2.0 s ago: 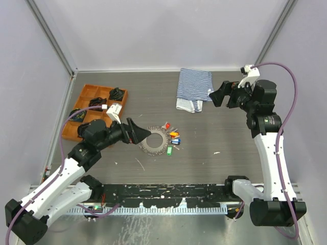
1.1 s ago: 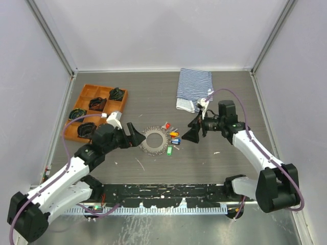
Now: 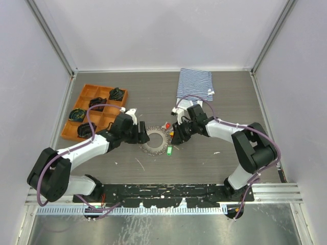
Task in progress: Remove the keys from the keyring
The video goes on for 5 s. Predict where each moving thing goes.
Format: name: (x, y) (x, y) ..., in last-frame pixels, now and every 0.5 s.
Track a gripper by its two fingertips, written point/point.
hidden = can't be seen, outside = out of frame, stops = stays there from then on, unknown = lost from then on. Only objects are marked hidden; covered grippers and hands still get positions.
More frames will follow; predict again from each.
large metal keyring with tagged keys: (158, 140) (158, 140) (158, 140) (158, 139) (158, 138) (159, 140) (158, 139) (159, 139) (158, 140) (161, 142) (162, 146)
robot's left gripper: (138, 138)/(149, 139) (139, 138)/(150, 138) (141, 138)/(152, 138) (143, 139)/(152, 139) (150, 138)/(157, 146) (151, 138)/(162, 153) (152, 133)/(163, 144) (156, 139)/(157, 141) (155, 140)/(157, 141) (159, 142)/(160, 144) (161, 145)/(162, 146)
robot's right gripper: (172, 143)/(173, 141) (169, 143)/(172, 142) (168, 143)/(170, 142) (169, 139)/(169, 139) (169, 135)/(169, 135) (168, 136)/(168, 136) (168, 136)/(168, 136) (167, 135)/(167, 135) (169, 138)/(171, 135) (176, 140)/(177, 133) (176, 144)/(176, 139)

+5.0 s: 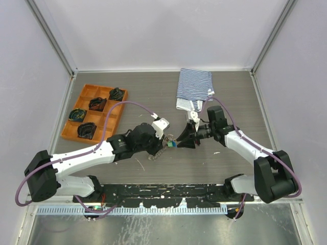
large metal keyring with tagged keys: (162, 146) (164, 146) (165, 146) (166, 144) (167, 142) (167, 141) (168, 140) (169, 140) (169, 139) (170, 138) (172, 137)
robot's left gripper: (161, 145)/(162, 146) (163, 145)/(165, 146) (164, 145)/(166, 146) (165, 142)/(167, 143) (166, 140)/(168, 140) (167, 139)/(169, 139) (168, 138)/(169, 139) (169, 138)/(170, 139) (169, 138)/(171, 138) (170, 136)/(172, 137) (171, 135)/(173, 136)
robot's right gripper: (177, 146)/(176, 140) (179, 152)/(178, 148) (176, 148)/(175, 143) (175, 147)/(174, 141) (174, 141)/(174, 135) (173, 140)/(174, 135) (175, 136)/(176, 131) (174, 137)/(175, 134) stops

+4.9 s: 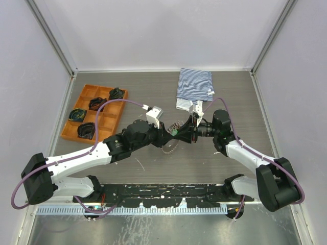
large metal keyring with tagged keys: (172, 137) (171, 137) (168, 135) (169, 139) (173, 146) (173, 146) (172, 145) (174, 145) (173, 147) (173, 146) (169, 147)
robot's left gripper: (171, 135)/(173, 136) (170, 135)/(172, 136) (166, 134)/(167, 135) (165, 137)/(167, 138) (165, 141)/(169, 144) (157, 139)/(166, 153) (165, 135)/(173, 154) (169, 134)/(174, 148) (170, 140)/(172, 143) (169, 139)/(171, 142) (167, 138)/(169, 141)
robot's right gripper: (173, 136)/(174, 133) (174, 135)/(174, 134) (174, 133)/(174, 133) (179, 134)/(179, 134) (180, 139)/(180, 139) (181, 141)/(181, 141) (179, 139)/(179, 139) (178, 139)/(178, 139) (178, 140)/(178, 139) (178, 142)/(178, 142) (178, 146)/(177, 143)

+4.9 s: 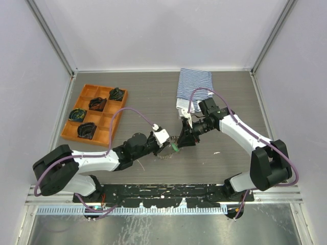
large metal keyring with tagged keys: (169, 146) (168, 147) (165, 149) (163, 150) (162, 150) (162, 151) (162, 152) (161, 152) (160, 153) (162, 150) (167, 144)
robot's left gripper: (167, 138)/(169, 141) (166, 139)/(168, 142) (164, 139)/(167, 142) (164, 138)/(166, 141) (164, 138)/(166, 141) (164, 138)/(166, 141) (165, 138)/(167, 141) (165, 139)/(167, 141) (162, 140)/(164, 142) (157, 138)/(163, 145) (156, 139)/(163, 146)
robot's right gripper: (178, 146)/(177, 143) (183, 145)/(182, 135) (182, 146)/(182, 137) (175, 148)/(175, 140) (171, 147)/(171, 139) (170, 145)/(170, 139) (169, 143)/(170, 139) (169, 141)/(169, 141) (168, 143)/(168, 143) (166, 143)/(166, 143) (169, 136)/(169, 136)

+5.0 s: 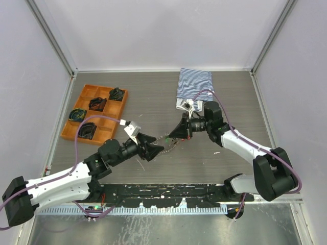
robot's left gripper: (156, 139)/(164, 147) (165, 144)/(172, 152) (164, 144)/(170, 154) (166, 136)/(171, 144) (168, 135)/(172, 140) (171, 137)/(172, 139) (170, 135)/(173, 140) (169, 133)/(172, 137) (169, 133)/(171, 136) (170, 135)/(170, 136) (168, 140)/(168, 140)

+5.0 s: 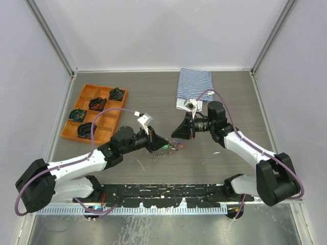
large metal keyring with tagged keys: (166, 148) (162, 144) (165, 136) (167, 130) (167, 130) (168, 131) (168, 131) (168, 130) (173, 131) (178, 138) (182, 145)
robot's left gripper: (167, 140)/(168, 141) (165, 138)/(166, 138) (166, 125)/(167, 124) (169, 121)/(169, 120) (170, 119)/(170, 119) (170, 119)/(170, 118) (170, 118)/(170, 117) (170, 119)/(171, 114) (158, 127)/(160, 121) (155, 128)/(161, 137) (164, 128)/(167, 136)
robot's right gripper: (171, 135)/(172, 134) (174, 137)/(175, 131) (179, 130)/(178, 115) (178, 126)/(178, 111) (175, 126)/(175, 114) (172, 121)/(172, 116) (172, 119)/(172, 117) (173, 117)/(173, 116) (179, 119)/(179, 118) (188, 123)/(188, 122) (192, 133)/(191, 132)

